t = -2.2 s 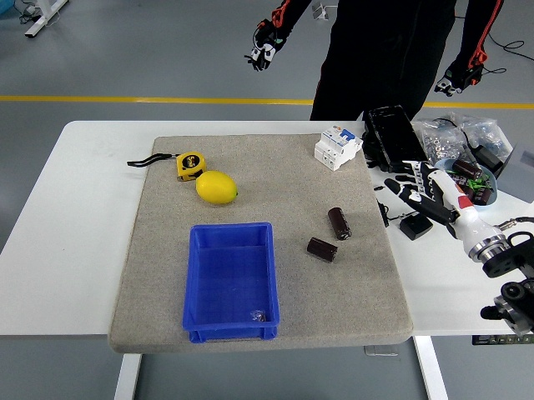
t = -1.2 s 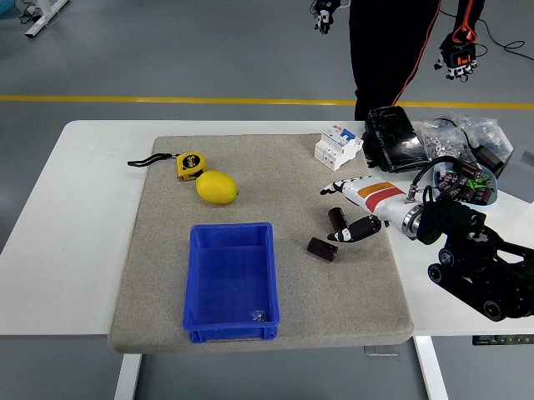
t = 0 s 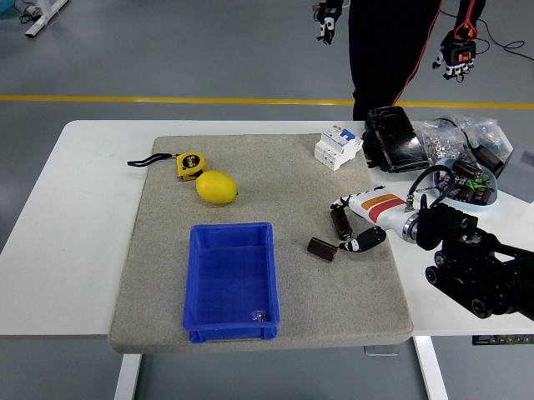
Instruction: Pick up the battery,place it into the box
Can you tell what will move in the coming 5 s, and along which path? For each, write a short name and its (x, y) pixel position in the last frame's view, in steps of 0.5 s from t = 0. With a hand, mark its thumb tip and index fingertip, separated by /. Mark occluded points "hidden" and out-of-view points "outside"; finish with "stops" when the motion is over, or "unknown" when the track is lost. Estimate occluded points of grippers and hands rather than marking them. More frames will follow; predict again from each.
long dark cylindrical battery: (340, 223) (346, 227) (349, 228) (349, 228) (347, 228) (346, 228) (346, 228) (345, 228) (325, 205) (267, 240) (235, 276)
right white robot hand: (340, 246)/(331, 208) (344, 247)/(340, 212) (347, 248)/(343, 213) (349, 248)/(342, 213) (350, 246)/(339, 210) (350, 244)/(337, 207) (350, 244)/(337, 209) (349, 245)/(339, 212) (329, 223)/(320, 188) (274, 246)/(254, 207) (251, 260)/(221, 212)
gloved human hand on the right: (434, 67)/(446, 78) (429, 66)/(440, 77) (428, 65)/(439, 77) (426, 64)/(438, 77) (425, 65)/(436, 78) (424, 65)/(436, 77) (423, 64)/(435, 77) (424, 65)/(436, 78) (421, 64)/(433, 77) (424, 61)/(435, 74) (437, 59)/(448, 71)

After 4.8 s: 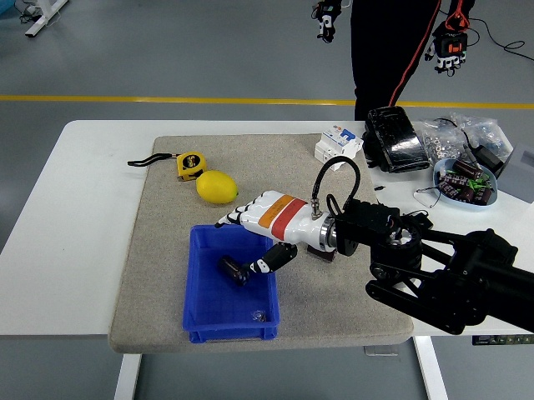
long dark cylindrical battery: (234, 270) (237, 285) (229, 288) (238, 284) stops
short dark cylindrical battery: (322, 249) (322, 249) (322, 249) (322, 249) (320, 252) (321, 251) (323, 245) (327, 239) (330, 234) (330, 229) (327, 229)
right white robot hand: (244, 267)/(216, 226) (262, 248)/(229, 191) (302, 252)/(282, 204) (317, 261)/(304, 218) (319, 264)/(319, 239) (321, 262)/(324, 242) (324, 254)/(328, 236) (328, 249)/(333, 230) (330, 243)/(335, 226) (332, 238)/(336, 220) (339, 235)/(338, 219)
gloved human hand on the left: (333, 36)/(328, 42) (334, 42)/(330, 48) (365, 63)/(356, 72) (372, 65)/(363, 71) (362, 72)/(353, 80) (380, 80)/(371, 87) (375, 74)/(366, 82) (381, 71)/(372, 78) (380, 71)/(371, 79) (383, 71)/(374, 79) (378, 68)/(369, 76)
gloved human hand on the right: (426, 58)/(437, 72) (453, 60)/(465, 69) (487, 82)/(496, 89) (500, 98)/(504, 107) (497, 108)/(500, 115) (497, 108)/(499, 116) (493, 106)/(497, 116) (491, 104)/(494, 115) stops

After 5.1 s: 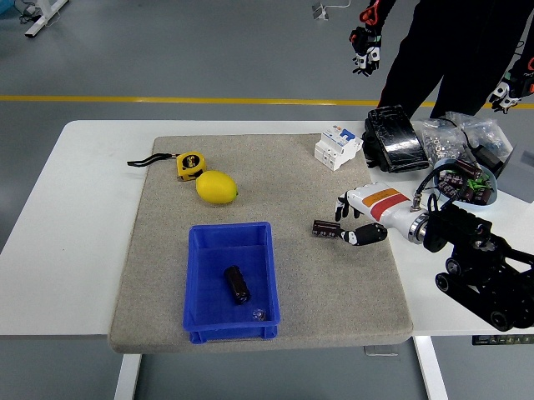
short dark cylindrical battery: (326, 229) (326, 224) (326, 227) (326, 229) (326, 232) (327, 229) (324, 220) (293, 211) (233, 247) (239, 258) (249, 256)
right white robot hand: (340, 234)/(338, 219) (333, 231)/(331, 217) (328, 235)/(327, 214) (324, 240)/(324, 218) (323, 241)/(325, 222) (324, 238)/(329, 221) (321, 229)/(327, 212) (292, 221)/(296, 203) (236, 259)/(234, 236) (235, 263)/(224, 225) (253, 208)/(237, 138)

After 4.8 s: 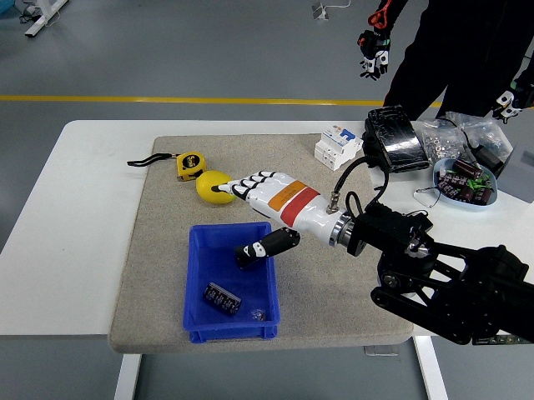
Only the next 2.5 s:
long dark cylindrical battery: (222, 298) (236, 280) (227, 290) (229, 288) hidden hidden
right white robot hand: (237, 251)/(213, 189) (286, 174)/(281, 101) (367, 207)/(369, 160) (435, 222)/(435, 182) (442, 222)/(437, 188) (441, 225)/(437, 190)
gloved human hand on the left: (385, 72)/(375, 79) (378, 67)/(367, 75) (334, 71)/(317, 84) (253, 191)/(240, 201) (260, 268)/(245, 293) (258, 275)/(243, 301)
gloved human hand on the right: (494, 107)/(496, 119) (495, 111)/(498, 122) (493, 112)/(496, 121) (441, 75)/(443, 82) outside outside

